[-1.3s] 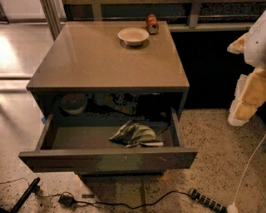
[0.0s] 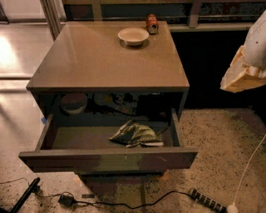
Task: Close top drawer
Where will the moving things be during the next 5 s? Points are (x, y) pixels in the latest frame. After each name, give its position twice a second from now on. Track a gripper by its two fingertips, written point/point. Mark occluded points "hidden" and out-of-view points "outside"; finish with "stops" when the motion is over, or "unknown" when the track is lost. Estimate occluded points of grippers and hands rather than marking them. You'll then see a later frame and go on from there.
gray wooden drawer: (110, 144) (110, 144) (110, 144) (110, 144) (110, 144) (110, 144) (110, 144) (110, 144) (110, 144) (110, 141) (110, 138)
robot gripper: (222, 84)/(224, 89) (222, 89)/(225, 94) (220, 105)/(222, 110) (216, 126)/(218, 130) (212, 147)/(215, 151) (210, 150)/(213, 154) (205, 159)/(207, 163) (196, 173)/(199, 177) (193, 177)/(196, 181) (187, 166)/(189, 170) (180, 156)/(183, 159)

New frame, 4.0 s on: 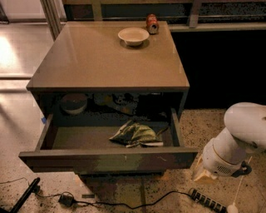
gray wooden drawer: (110, 144) (110, 141) (110, 138) (111, 136) (111, 135) (111, 129) (111, 123) (112, 119) (112, 116) stops
robot gripper: (193, 177)/(196, 181) (187, 166)/(189, 170) (180, 156)/(183, 159) (176, 148)/(178, 152) (174, 147)/(176, 150) (169, 138)/(171, 141) (163, 130)/(165, 133) (159, 123)/(161, 126) (156, 117)/(158, 120) (153, 118)/(155, 121) (159, 123)/(161, 126)

